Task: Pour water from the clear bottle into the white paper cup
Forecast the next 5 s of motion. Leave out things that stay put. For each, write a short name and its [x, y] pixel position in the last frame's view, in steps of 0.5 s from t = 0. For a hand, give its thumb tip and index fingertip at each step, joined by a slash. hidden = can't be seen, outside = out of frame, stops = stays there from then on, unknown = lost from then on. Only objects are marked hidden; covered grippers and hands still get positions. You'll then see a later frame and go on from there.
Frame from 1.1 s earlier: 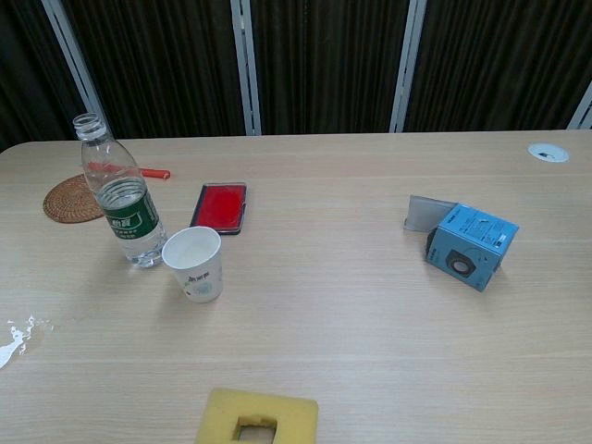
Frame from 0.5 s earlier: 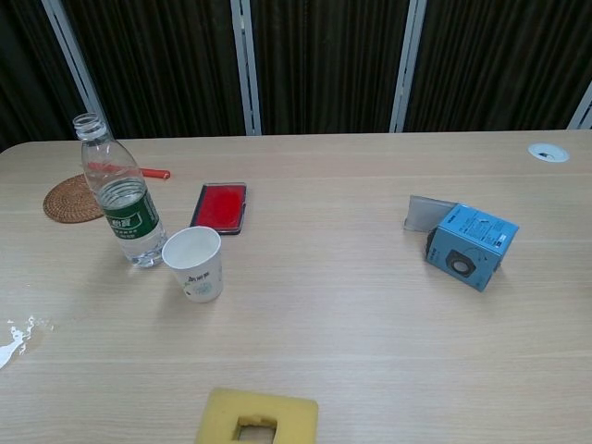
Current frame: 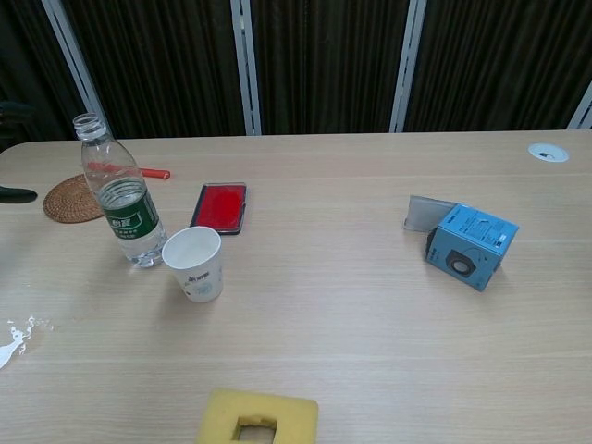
clear plastic water bottle with green label: [123, 196] [123, 196] [123, 196] [124, 195] [127, 192] [102, 158] [61, 174] [57, 191] [104, 193] [114, 199] [113, 205]
left five-fingered robot hand: [36, 195]/[33, 110] [103, 206]/[100, 141] [138, 210]/[136, 158] [157, 212]/[162, 174] [156, 201]/[159, 187] [131, 177]/[136, 159] [85, 201]/[97, 177] [74, 222]/[92, 189] [117, 224]/[135, 174] [127, 228]/[148, 179] [121, 233]/[148, 186]

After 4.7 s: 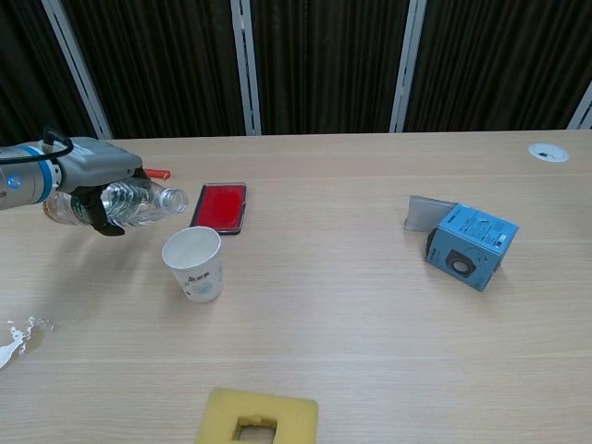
clear plastic water bottle with green label: [114, 203] [112, 206] [115, 207] [114, 201] [114, 201] [114, 199] [123, 155] [140, 153] [145, 173] [146, 189] [141, 193]
left five-fingered robot hand: [124, 232]/[149, 184] [118, 234]/[148, 188] [118, 234]/[150, 189] [113, 226]/[148, 182] [118, 228]/[150, 182] [127, 228]/[151, 179] [151, 181]/[155, 157] [173, 167]/[171, 152] [178, 184]/[176, 170] [178, 199]/[176, 171] [159, 204]/[156, 152]

